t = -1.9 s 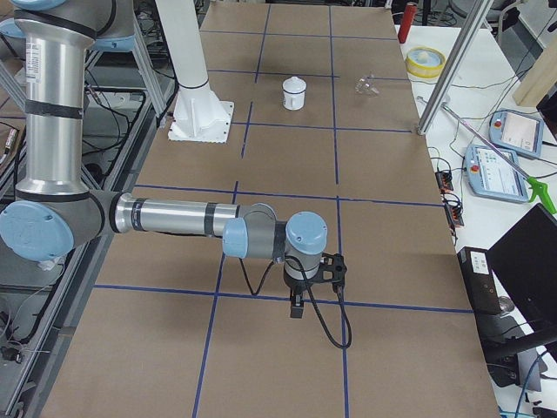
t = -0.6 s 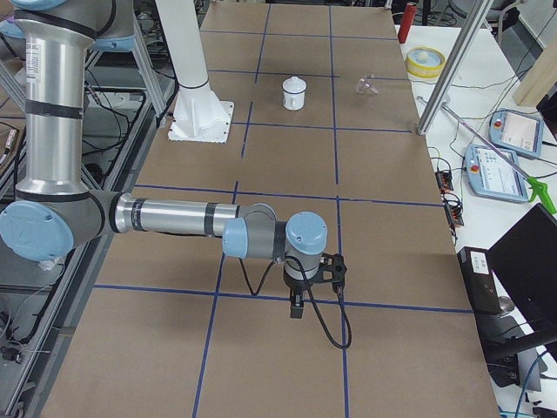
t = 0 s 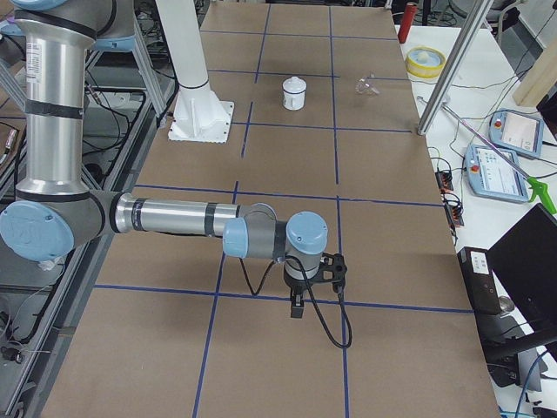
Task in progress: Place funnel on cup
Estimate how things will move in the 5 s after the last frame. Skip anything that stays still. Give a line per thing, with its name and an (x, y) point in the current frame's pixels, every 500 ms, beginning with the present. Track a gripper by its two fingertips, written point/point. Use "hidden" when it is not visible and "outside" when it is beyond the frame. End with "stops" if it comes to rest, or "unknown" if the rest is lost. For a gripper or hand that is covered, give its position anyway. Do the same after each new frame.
robot's left gripper: outside (327, 24)/(325, 27) (312, 52)/(314, 59) (297, 70)/(299, 80) (292, 76)/(295, 87) (292, 76)/(294, 87) (292, 76)/(294, 87) (292, 78)/(294, 87) stops

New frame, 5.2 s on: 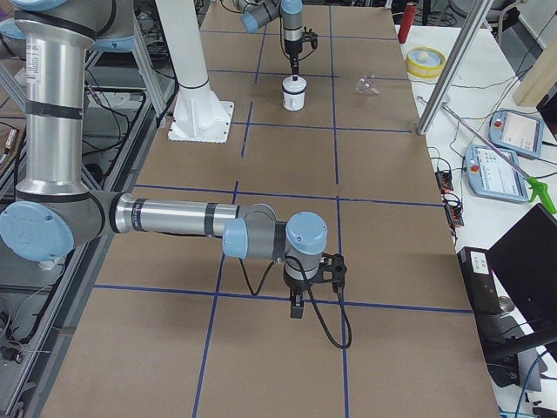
robot's left gripper: (293, 78)/(293, 82) (297, 52)/(297, 55) (297, 55)/(296, 59) (300, 73)/(299, 77) (297, 78)/(296, 81) (298, 76)/(296, 82) (310, 61)/(312, 69) (331, 64)/(342, 62) (351, 81)/(365, 73) (356, 83)/(369, 74) (363, 81)/(376, 72)

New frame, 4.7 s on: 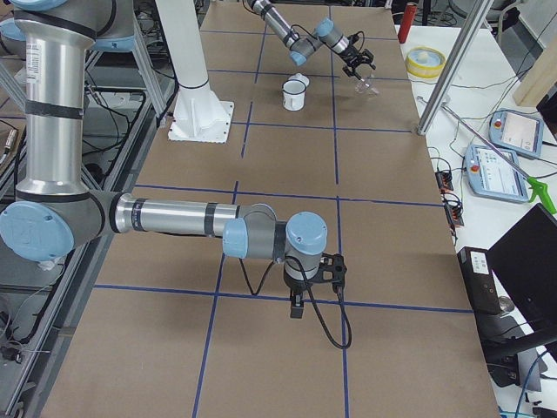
clear funnel: (366, 86) (368, 86) (369, 86) (371, 84) (371, 72) (352, 59) (323, 54) (293, 61) (293, 70) (292, 79) (292, 83)
robot's left gripper: (358, 82)/(371, 73) (364, 81)/(377, 72) (367, 82)/(376, 75) (373, 77)/(374, 76) (378, 63)/(378, 62) (359, 50)/(359, 49) (322, 53)/(323, 53) (299, 65)/(299, 65) (299, 75)/(300, 75) (297, 86)/(297, 87) (294, 89)/(294, 90)

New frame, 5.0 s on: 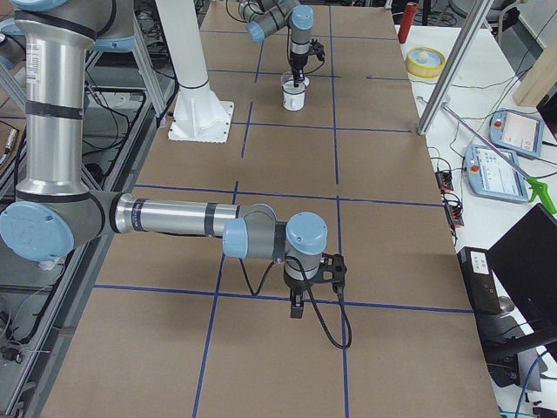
robot's left gripper: (294, 89)/(294, 90) (294, 92)/(295, 93) (295, 93)/(295, 94) (294, 91)/(296, 94) (299, 70)/(302, 81) (312, 41)/(312, 50) (320, 15)/(318, 23) outside/(306, 5) outside outside outside

